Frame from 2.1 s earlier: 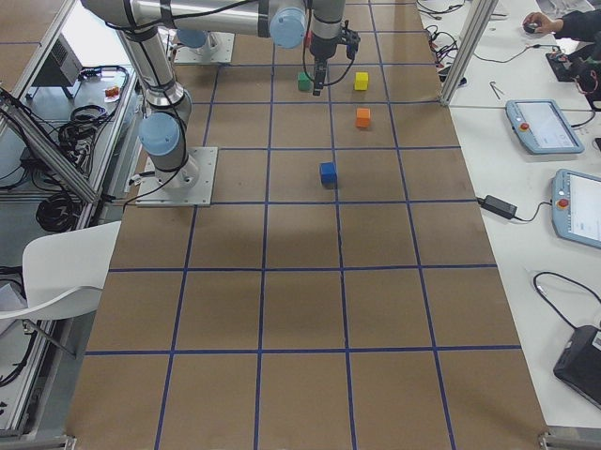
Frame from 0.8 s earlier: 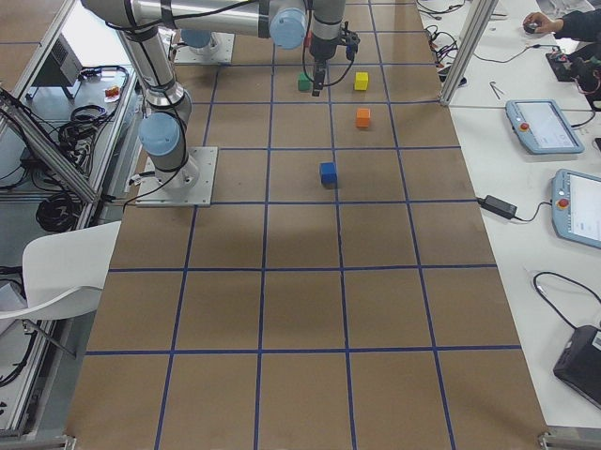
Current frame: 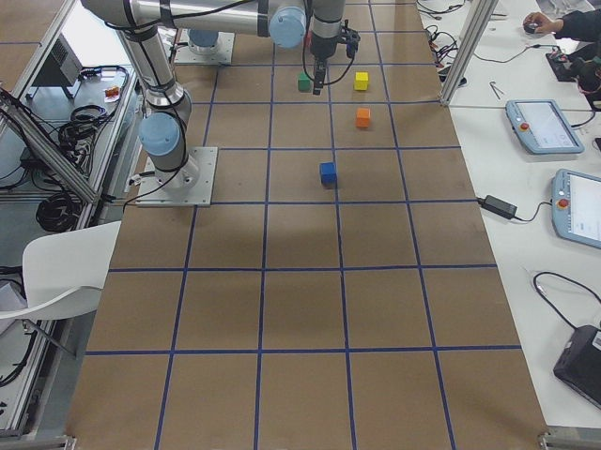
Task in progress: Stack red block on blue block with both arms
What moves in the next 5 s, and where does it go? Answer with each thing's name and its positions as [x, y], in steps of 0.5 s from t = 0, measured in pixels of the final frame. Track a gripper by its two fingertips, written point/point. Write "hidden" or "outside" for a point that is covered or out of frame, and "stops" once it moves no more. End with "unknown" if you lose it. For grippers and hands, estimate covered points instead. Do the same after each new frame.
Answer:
red block: hidden hidden hidden hidden hidden [332, 67] [331, 74] [330, 84] [328, 95] stops
robot's left gripper: [310, 18]/[304, 29] [310, 28]/[304, 38] [311, 32]/[306, 41] [315, 29]/[312, 35] [325, 27]/[324, 34] [330, 51]/[332, 59] [329, 80]/[331, 87] [328, 82]/[330, 93] [335, 53]/[337, 65] outside/[334, 1] outside
robot's right gripper: [317, 75]/[316, 94] [317, 74]/[316, 93] [317, 75]/[316, 94] [316, 76]/[315, 95] [316, 76]/[315, 95] [316, 77]/[315, 96] [316, 77]/[315, 96] [316, 77]/[315, 96] [322, 76]/[322, 95] [328, 73]/[330, 91] [333, 67]/[336, 84]

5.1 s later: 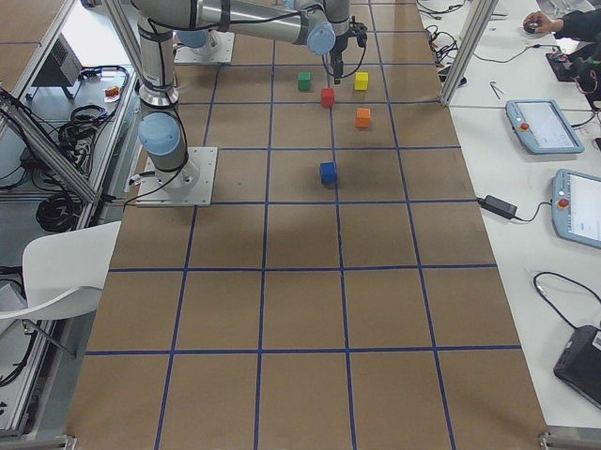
red block: [328, 98] [328, 98] [328, 98] [328, 96] [329, 92] [330, 89] [339, 101] [342, 116] [337, 136] [331, 156] [328, 161]
robot's right gripper: [333, 67]/[337, 83] [329, 73]/[333, 89] [326, 83]/[330, 98] [326, 87]/[330, 102] [324, 90]/[327, 102] [327, 84]/[329, 93] [340, 86]/[341, 97] [342, 115]/[344, 127] [334, 142]/[336, 154] [331, 151]/[333, 163] [326, 155]/[328, 167]

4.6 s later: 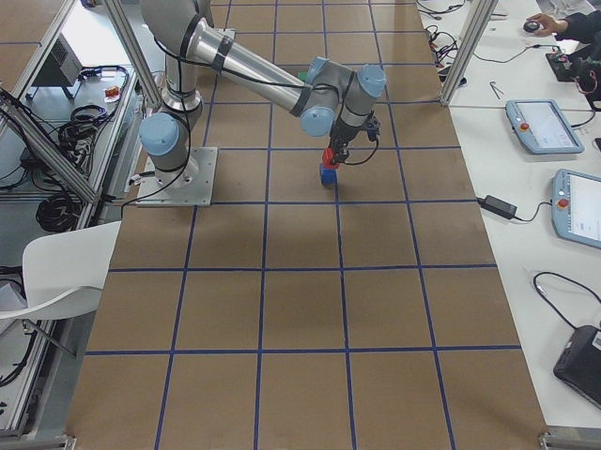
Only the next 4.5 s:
robot's right gripper: [330, 152]/[332, 164] [326, 155]/[328, 167] [325, 155]/[327, 168] [325, 155]/[327, 167] [325, 153]/[328, 169] [330, 139]/[333, 160] [330, 102]/[331, 123] [324, 70]/[323, 88] stops

